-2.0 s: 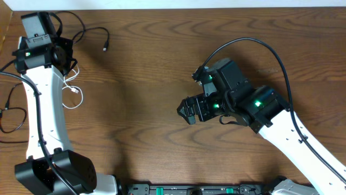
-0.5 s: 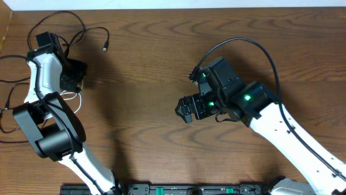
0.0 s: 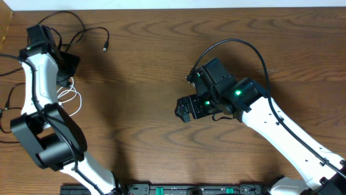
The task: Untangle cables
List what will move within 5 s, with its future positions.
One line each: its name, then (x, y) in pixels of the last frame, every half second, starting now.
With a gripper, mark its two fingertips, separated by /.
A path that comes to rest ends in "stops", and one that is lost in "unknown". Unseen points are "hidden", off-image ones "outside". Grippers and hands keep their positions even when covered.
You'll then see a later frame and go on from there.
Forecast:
white cable: (66, 95) (66, 95) (66, 95) (66, 95) (66, 94) (67, 91) (68, 88) stops
robot's left gripper: (70, 81)/(76, 65) (42, 105)/(51, 91) (47, 108)/(54, 93) (53, 115)/(61, 102) (58, 112)/(64, 101) (67, 102)/(72, 92) (59, 109)/(69, 90) (54, 86)/(68, 62) (111, 77)/(138, 69) (99, 104)/(130, 101) (91, 140)/(124, 140)
robot's right gripper: (176, 112)/(200, 105) (176, 114)/(200, 107) (171, 116)/(194, 107) (171, 116)/(194, 107) (170, 115)/(194, 107) (170, 115)/(194, 106) (170, 115)/(194, 107) (173, 118)/(197, 110) (207, 109)/(234, 106) (252, 123)/(285, 121) (253, 131)/(285, 131)

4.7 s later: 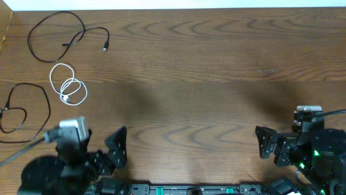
robot's left gripper: (93, 125)/(125, 125) (92, 147)/(124, 146) (93, 154)/(125, 153) stops
robot's right gripper: (256, 128)/(290, 126) (252, 131)/(284, 132) (252, 132)/(284, 132) (253, 134)/(286, 135) (255, 117)/(287, 117) (254, 113)/(283, 113) (255, 108)/(285, 107) (258, 109)/(288, 108) stops

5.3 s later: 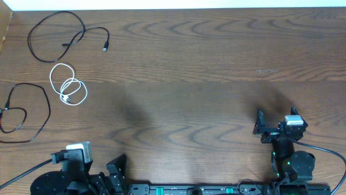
robot's left gripper: (93, 154)/(125, 153) (93, 154)/(125, 153) (93, 154)/(125, 153) (92, 148)/(124, 147) (104, 112)/(137, 125) (107, 106)/(138, 116) (103, 105)/(133, 112) (105, 104)/(134, 110) (104, 104)/(132, 108) (98, 110)/(125, 108) (99, 109)/(128, 110)

